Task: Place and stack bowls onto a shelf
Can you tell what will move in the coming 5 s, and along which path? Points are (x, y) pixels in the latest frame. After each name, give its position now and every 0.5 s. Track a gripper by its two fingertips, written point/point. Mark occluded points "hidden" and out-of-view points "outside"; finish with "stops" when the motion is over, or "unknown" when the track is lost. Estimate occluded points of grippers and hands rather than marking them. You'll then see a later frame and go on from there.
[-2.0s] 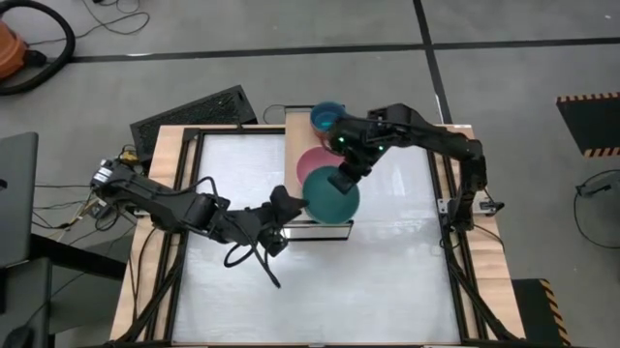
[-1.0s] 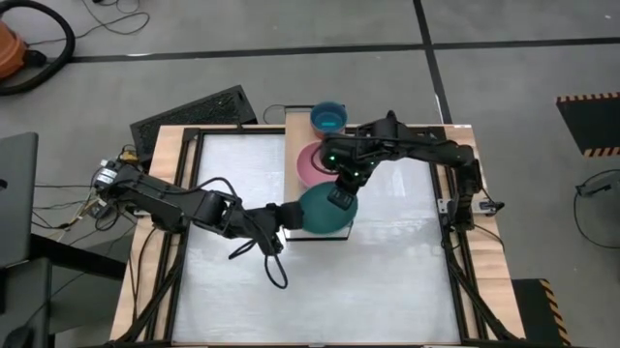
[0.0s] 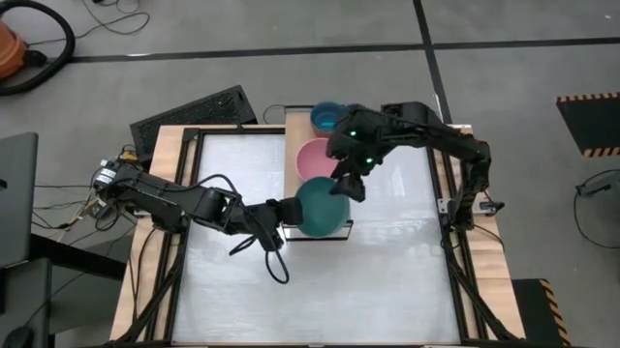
green bowl: (322, 207) (315, 185) (321, 162) (316, 152) (321, 154) (322, 156) stops
robot's left gripper: (302, 207)/(301, 207) (299, 189)/(299, 189) (303, 171)/(303, 171) (296, 159)/(296, 159) (301, 155)/(301, 155) (301, 156)/(301, 156) (301, 160)/(296, 161) (296, 147)/(289, 152) (299, 151)/(299, 151) (305, 138)/(305, 138) (305, 149)/(305, 149)
robot's right gripper: (331, 194)/(333, 180) (364, 162)/(364, 149) (378, 154)/(379, 141) (377, 159)/(379, 145) (375, 160)/(377, 146) (377, 161)/(378, 147) (377, 161)/(378, 147) (357, 157)/(359, 142) stops

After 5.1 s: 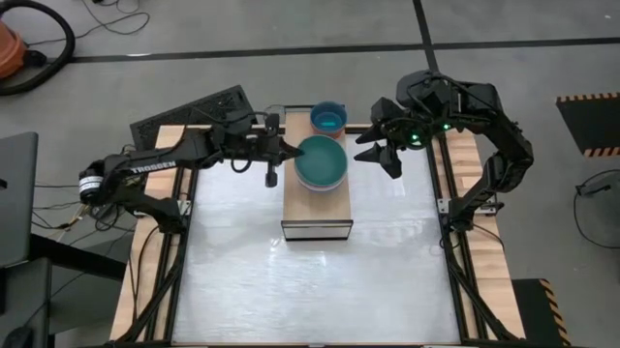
robot's left gripper: (304, 151)/(304, 151) (297, 140)/(297, 140) (228, 116)/(228, 116) (199, 155)/(199, 155) (213, 174)/(213, 174) (235, 191)/(235, 191) (240, 201)/(240, 201) (241, 219)/(241, 219) (239, 228)/(239, 228) stops
robot's right gripper: (355, 159)/(357, 144) (355, 156)/(356, 141) (408, 145)/(406, 126) (451, 152)/(446, 133) (438, 172)/(433, 159) (409, 180)/(406, 168) (395, 187)/(394, 175) (389, 193)/(390, 180) (386, 198)/(388, 185) stops

